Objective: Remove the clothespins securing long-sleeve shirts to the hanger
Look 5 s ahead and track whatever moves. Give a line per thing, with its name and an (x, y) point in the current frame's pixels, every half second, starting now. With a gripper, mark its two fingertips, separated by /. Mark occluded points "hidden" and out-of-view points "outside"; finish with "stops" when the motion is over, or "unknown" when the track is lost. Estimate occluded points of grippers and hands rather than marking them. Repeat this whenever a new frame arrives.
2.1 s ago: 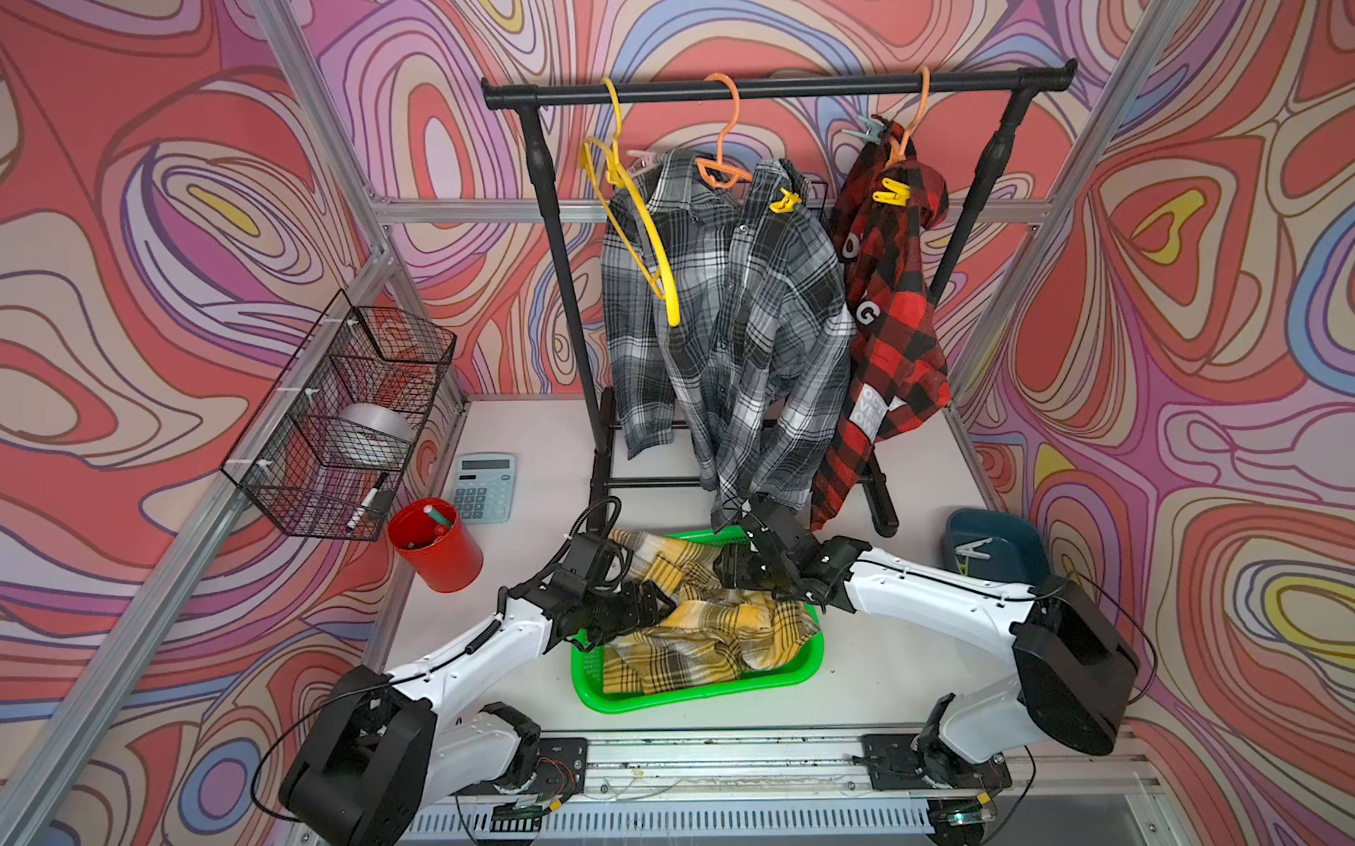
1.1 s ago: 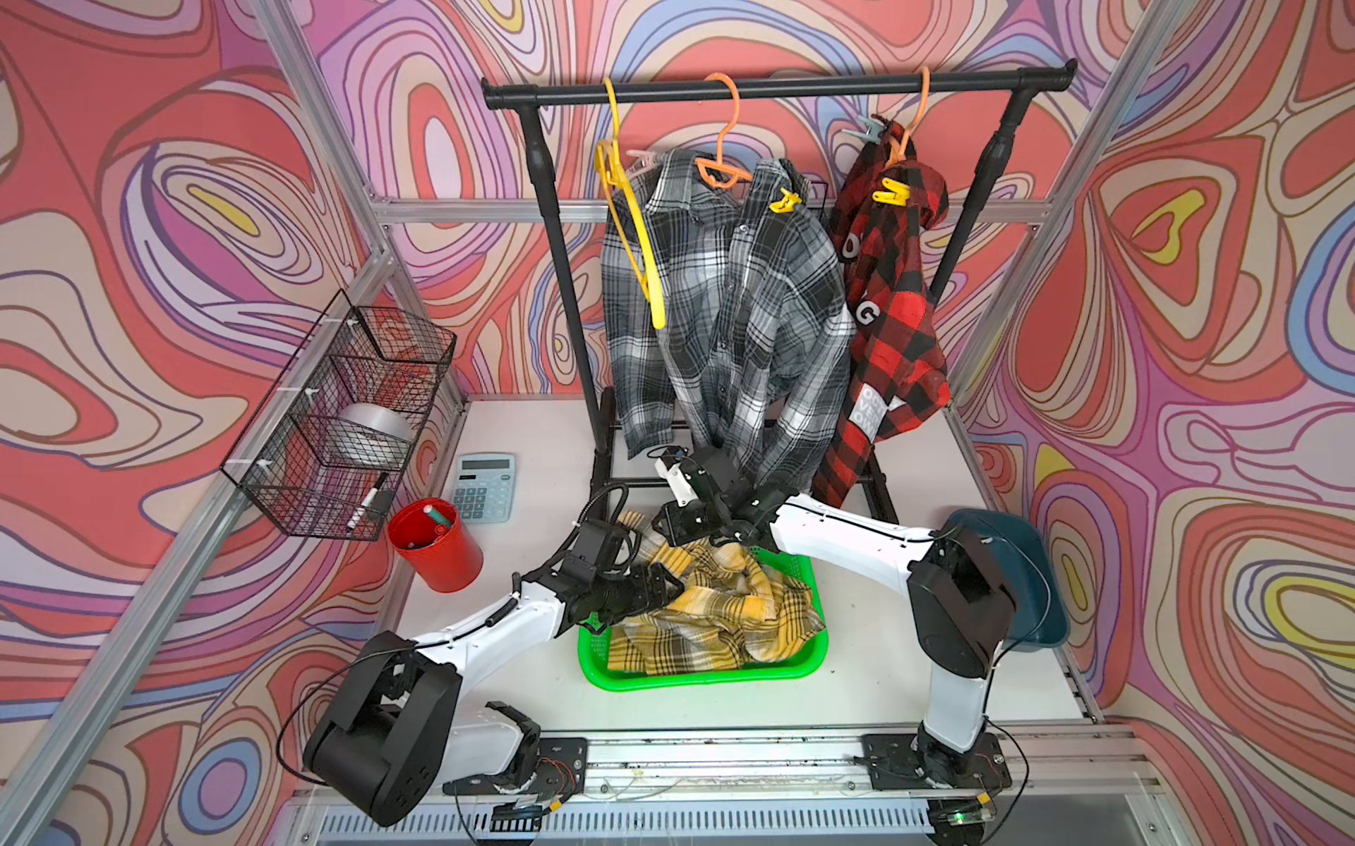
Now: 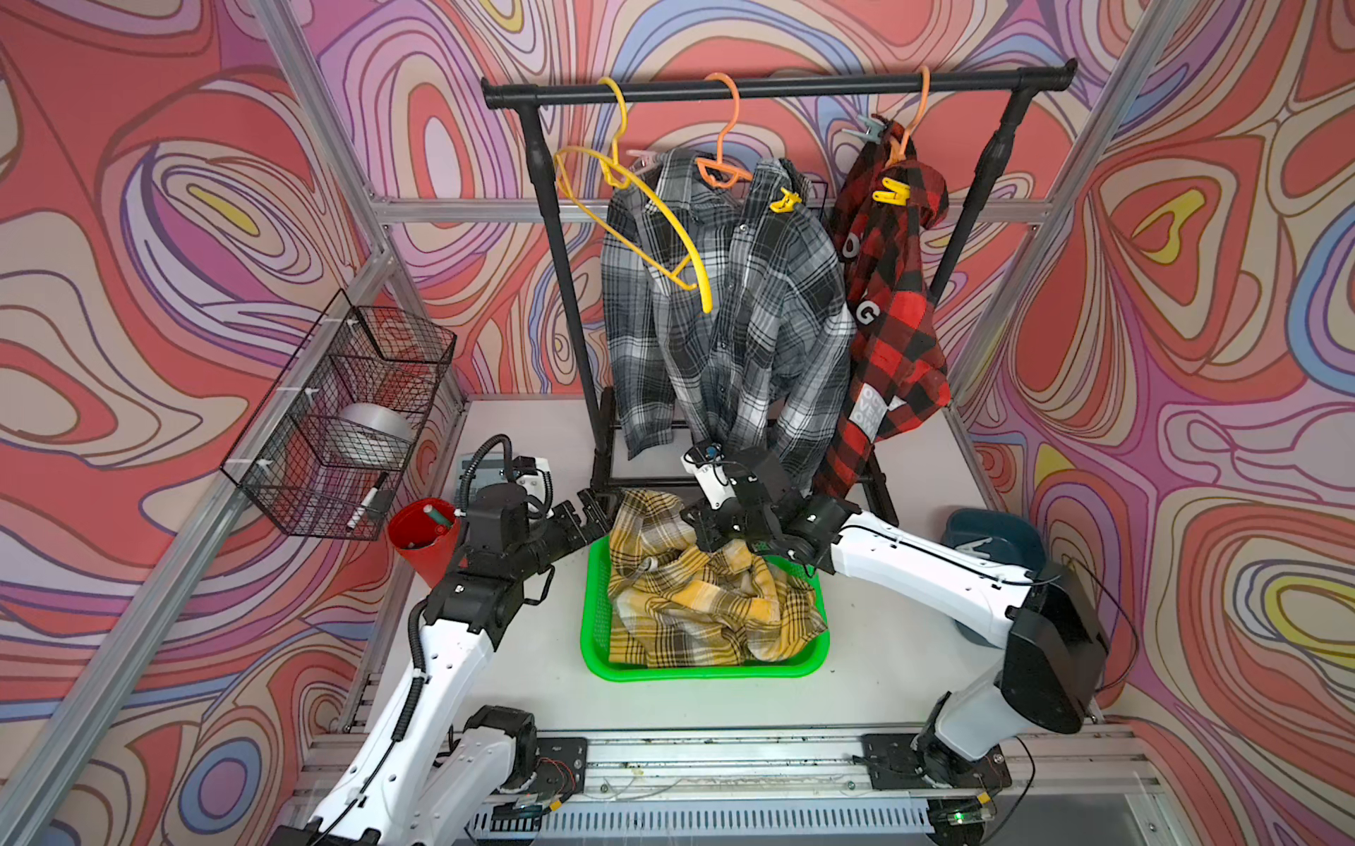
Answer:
robot's left gripper: (580, 516)/(617, 495) (566, 490)/(598, 463) (558, 480)/(590, 454) (551, 479)/(583, 452) (539, 474)/(572, 447) (534, 470)/(569, 444) (522, 449)/(563, 430) (518, 440)/(560, 424) stops
robot's right gripper: (683, 517)/(683, 516) (686, 579)/(686, 578) (685, 591)/(701, 582) (681, 546)/(708, 527) (649, 566)/(674, 551) (660, 483)/(695, 462) (768, 338)/(811, 320) (800, 288)/(839, 274) (821, 273)/(860, 261) (796, 257)/(828, 248) (786, 247)/(810, 240)

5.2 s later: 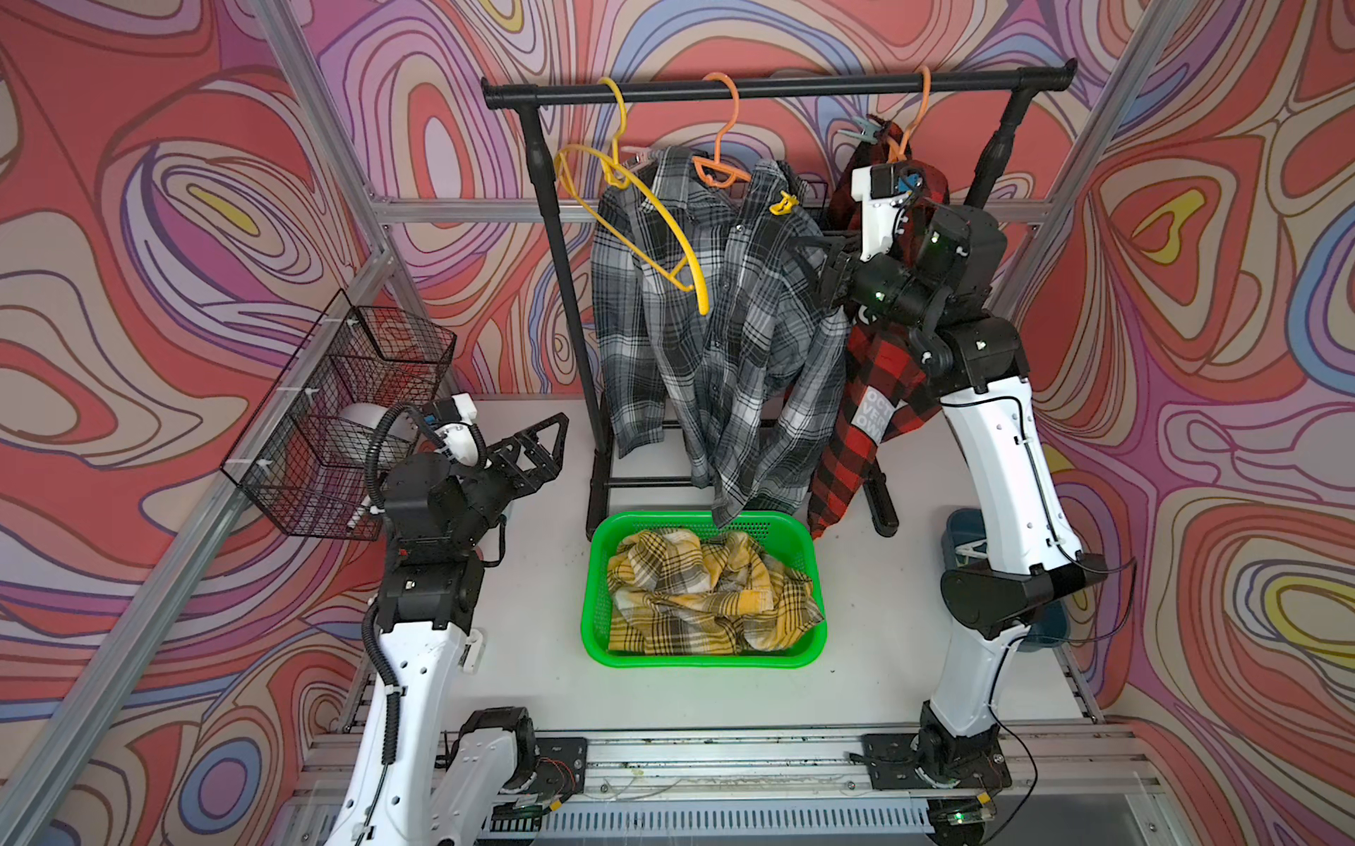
grey plaid shirt: (720, 326) (718, 326) (728, 314) (739, 314) (747, 364) (738, 381) (729, 398) (725, 408) (720, 419) (712, 423) (697, 407)
orange plastic hanger: (720, 173) (720, 173) (738, 152) (754, 157) (754, 231) (749, 265) (741, 297) (722, 321) (703, 346) (684, 357) (667, 329)
yellow clothespin: (783, 203) (783, 199) (805, 178) (823, 185) (817, 256) (804, 302) (791, 341) (780, 353) (768, 365) (756, 365) (752, 333)
pale pink clothespin: (639, 154) (637, 152) (652, 127) (669, 127) (682, 203) (676, 231) (666, 261) (643, 295) (620, 330) (594, 348) (564, 318)
robot's left gripper: (520, 438)/(561, 420) (522, 440)/(562, 422) (525, 438)/(563, 419) (528, 436)/(564, 417) (529, 438)/(565, 419) (531, 450)/(567, 429) (531, 450)/(567, 429) (532, 452)/(568, 431) (532, 464)/(568, 441) (527, 484)/(560, 457) (537, 460)/(570, 441)
robot's right gripper: (791, 242)/(803, 238) (791, 240)/(797, 238) (811, 220)/(818, 218) (832, 222)/(838, 220) (821, 297)/(827, 295) (780, 377)/(786, 375) (806, 382)/(812, 379) (808, 438)/(814, 435) (779, 462)/(784, 459) (769, 395)/(772, 391) (763, 368)/(766, 364)

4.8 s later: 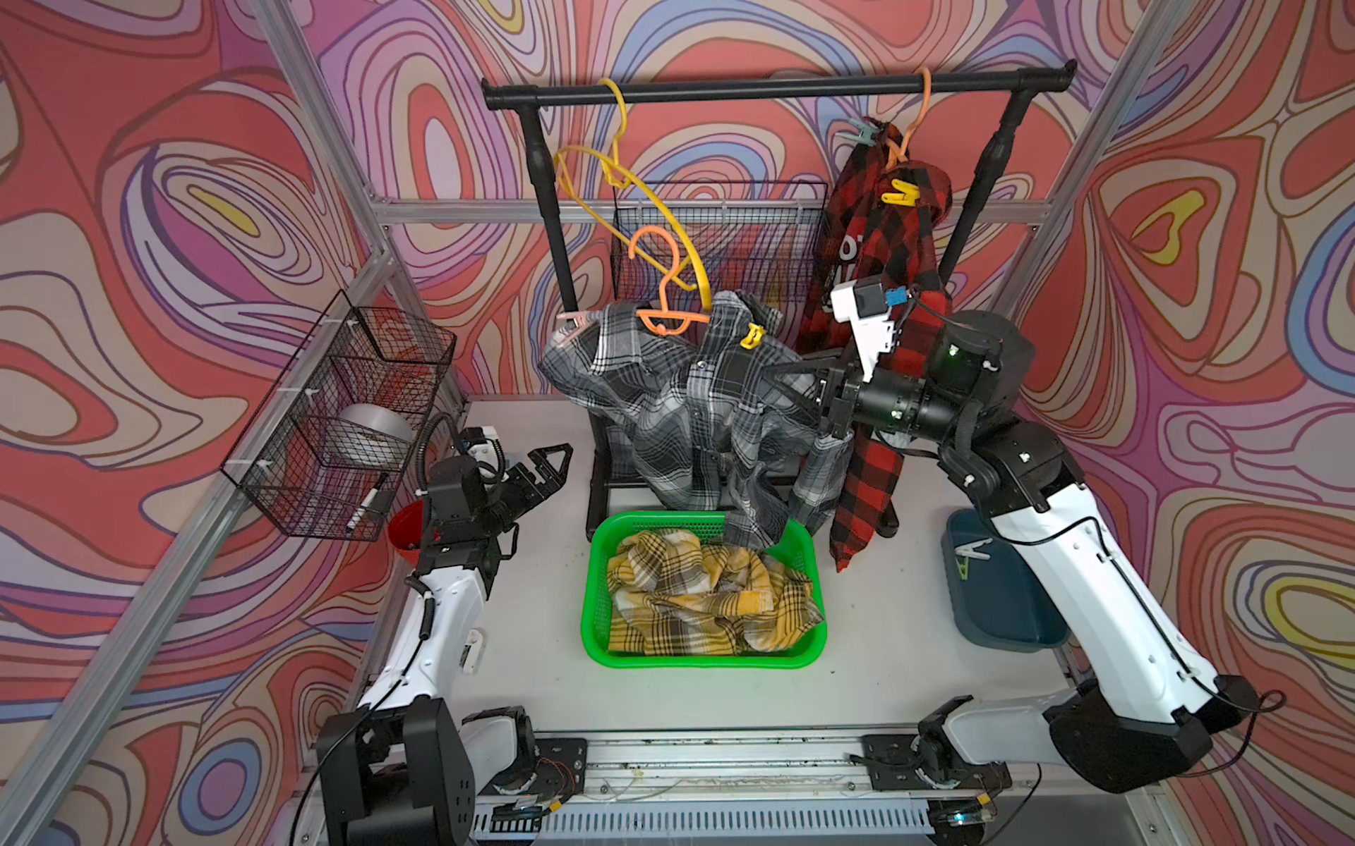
grey plaid shirt: (703, 410) (688, 402) (663, 393) (608, 377) (570, 359) (580, 379) (622, 433) (683, 508) (697, 520) (699, 531) (701, 541)
orange plastic hanger: (671, 332) (661, 324) (631, 309) (577, 267) (543, 204) (557, 212) (601, 280) (660, 382) (690, 408) (688, 426) (686, 444)
yellow clothespin: (752, 336) (754, 328) (728, 315) (689, 278) (675, 225) (686, 241) (707, 311) (731, 409) (759, 430) (752, 441) (745, 453)
pale pink clothespin: (572, 321) (553, 313) (514, 300) (439, 266) (373, 198) (392, 196) (471, 258) (567, 363) (599, 383) hidden hidden
robot's left gripper: (535, 473)/(567, 450) (545, 446)/(576, 430) (585, 395)/(594, 394) (592, 362)/(593, 362) (590, 326)/(591, 326) (620, 310)/(621, 311) (679, 397)/(680, 397) (685, 479)/(686, 479) (612, 488)/(643, 479) (547, 477)/(574, 460) (630, 408)/(651, 406)
robot's right gripper: (764, 371)/(767, 367) (763, 364)/(765, 360) (736, 353)/(738, 349) (701, 316)/(703, 311) (679, 269)/(680, 264) (680, 247)/(681, 241) (710, 359)/(713, 355) (742, 450)/(745, 447) (768, 459)/(771, 456) (772, 468)/(775, 466) (757, 481)/(761, 477)

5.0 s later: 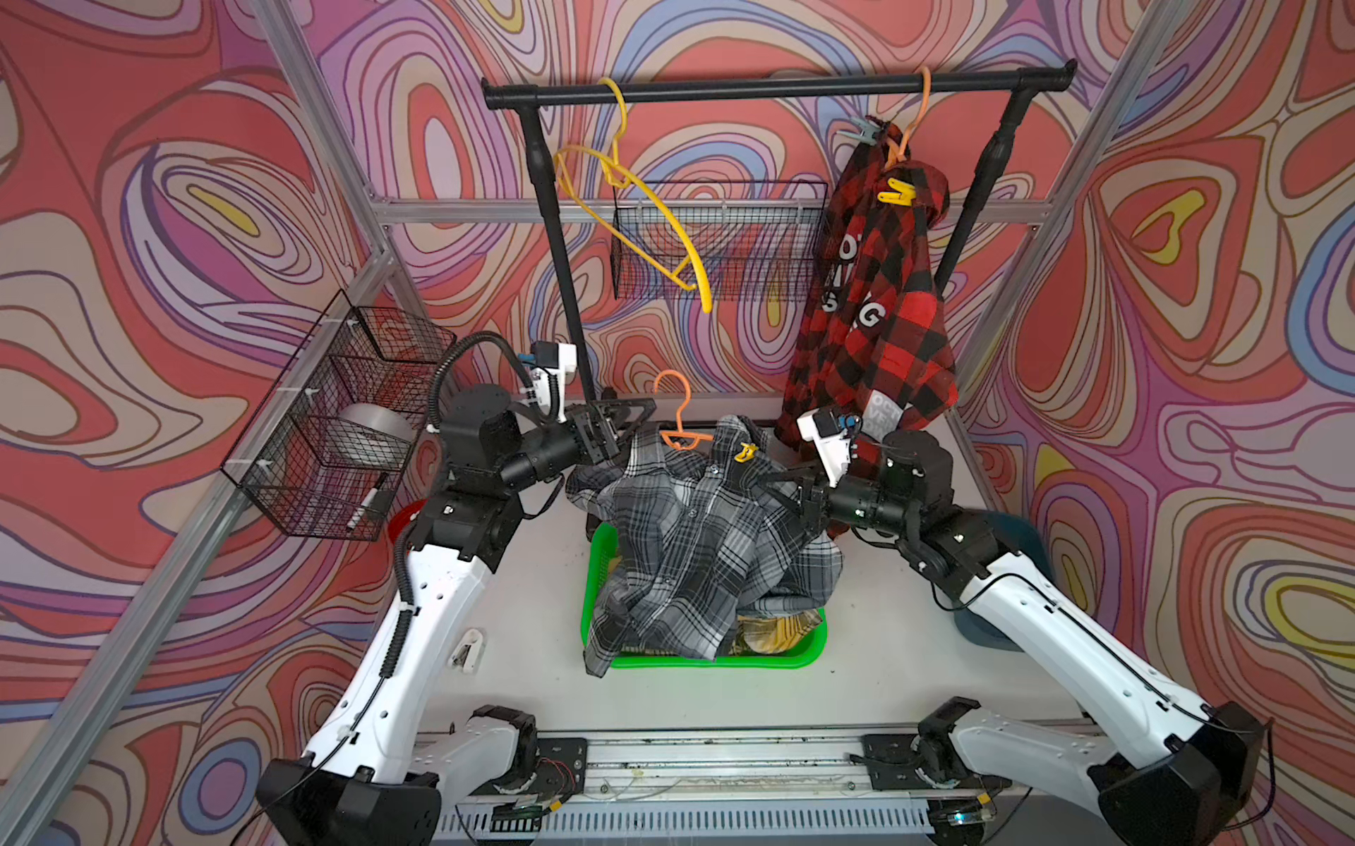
robot's left gripper: (630, 408)/(651, 406) (650, 426)/(676, 424) (661, 413)/(663, 413) (663, 405)/(665, 405) (668, 412)/(668, 412) stops
robot's right gripper: (757, 481)/(761, 477) (733, 489)/(737, 484) (729, 483)/(736, 477) (744, 484)/(761, 464) (746, 462)/(763, 437) (729, 459)/(745, 433) (721, 456)/(735, 430) (711, 455)/(725, 430) (717, 437)/(720, 433) (719, 435)/(721, 432) (730, 400)/(732, 397)

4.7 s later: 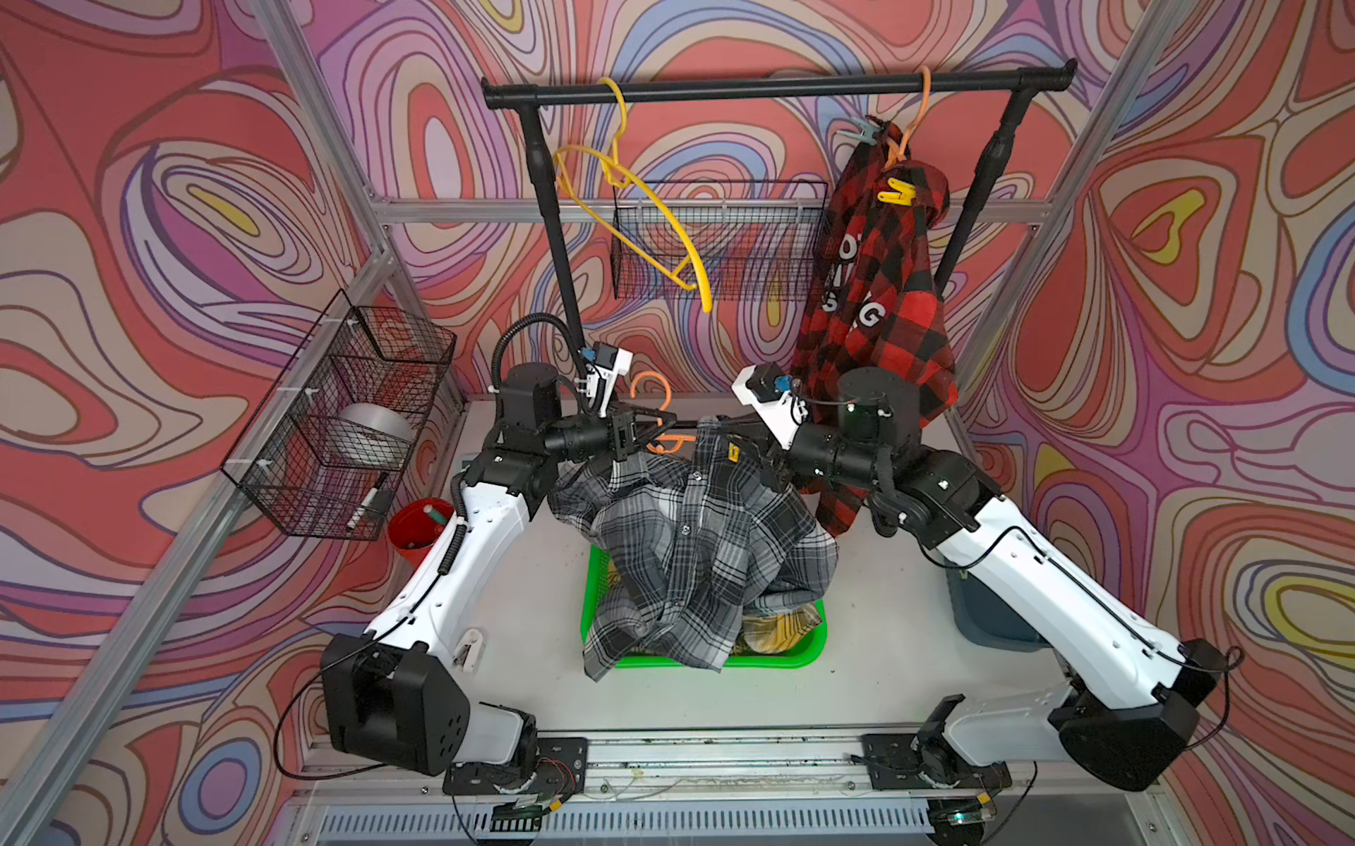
yellow clothespin: (735, 450) (793, 474) hidden (968, 544) (974, 545) (979, 546) (976, 548) (973, 549) hidden hidden hidden
robot's left gripper: (671, 419)/(672, 419) (670, 418)/(671, 418) (671, 413)/(672, 413) (666, 405)/(666, 405) (664, 404)/(665, 404) (664, 404)/(665, 404) (664, 404)/(665, 404) (664, 406)/(665, 406) (664, 411)/(665, 412) (662, 404)/(667, 407) (568, 354)/(579, 368)
robot's right gripper: (719, 430)/(721, 427) (767, 408)/(769, 405) (916, 504)/(920, 504) (964, 495)/(968, 496) (984, 515)/(988, 517) (988, 518)/(1020, 539) (915, 419)/(946, 427) (803, 435)/(821, 413) (697, 449)/(720, 429) (711, 450)/(715, 447) (753, 449)/(756, 447)

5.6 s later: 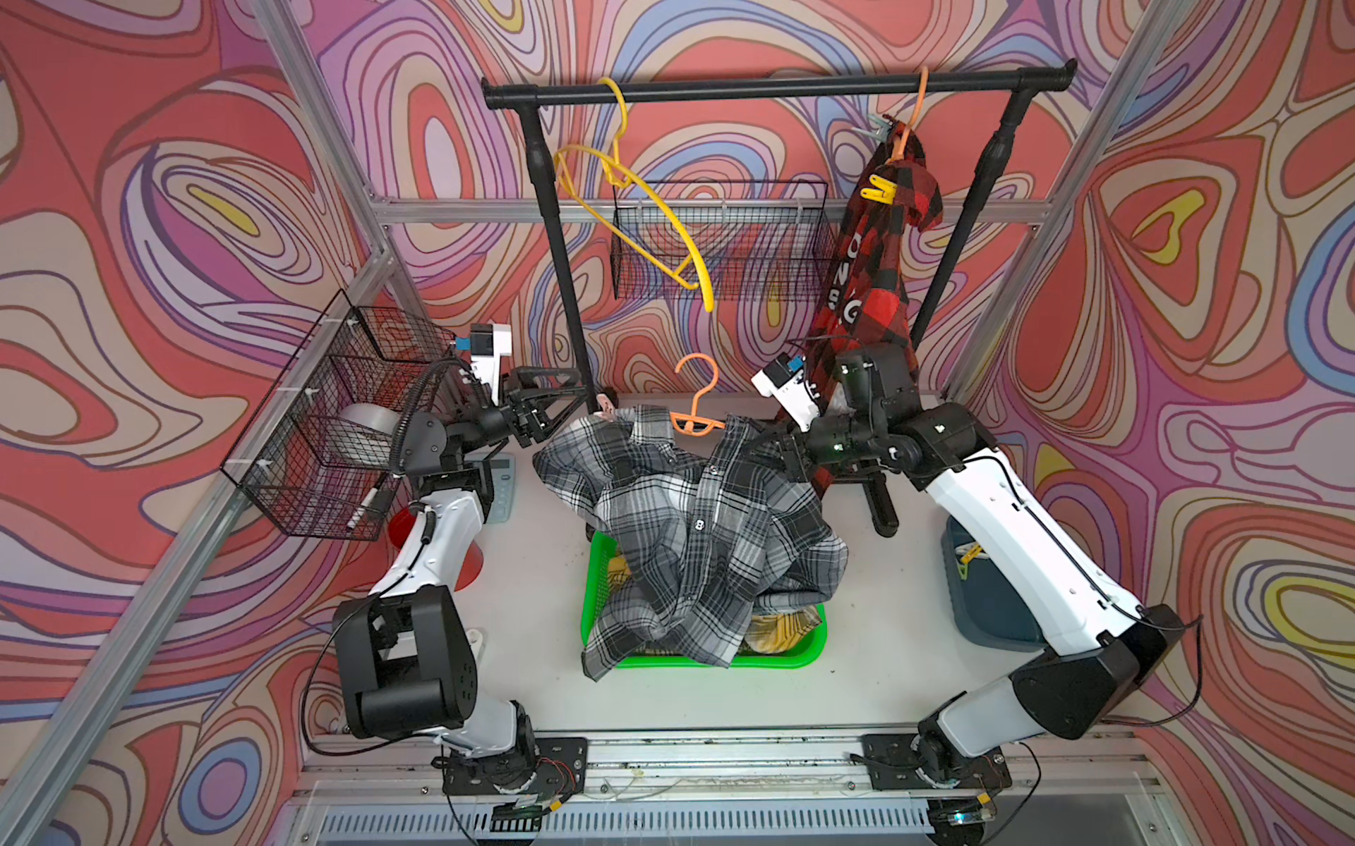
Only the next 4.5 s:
grey plaid shirt: (692, 531) (690, 531) (687, 529) (686, 529) (683, 532) (677, 529) (676, 530) (675, 534) (686, 570) (689, 577)
orange plastic hanger: (694, 431) (690, 431) (685, 430) (684, 431) (681, 437) (675, 431) (673, 434) (669, 442) (675, 486) (687, 502)
pale pink clothespin: (606, 404) (599, 408) (590, 408) (587, 408) (580, 412) (574, 402) (573, 406) (572, 409) (585, 390) (619, 409)
robot's left gripper: (581, 376)/(586, 393) (578, 379)/(589, 407) (577, 387)/(589, 418) (577, 392)/(590, 424) (574, 386)/(590, 418) (577, 392)/(589, 417) (577, 388)/(586, 409) (581, 396)/(582, 398) (599, 372)/(600, 375) (633, 398)/(636, 401)
robot's right gripper: (743, 451)/(746, 449) (738, 452)/(740, 449) (734, 448)/(736, 445) (732, 451)/(734, 449) (727, 458)/(729, 455) (724, 451)/(725, 448) (721, 453)/(722, 450) (718, 460)/(719, 456) (723, 513)/(725, 511) (740, 497)/(766, 481)

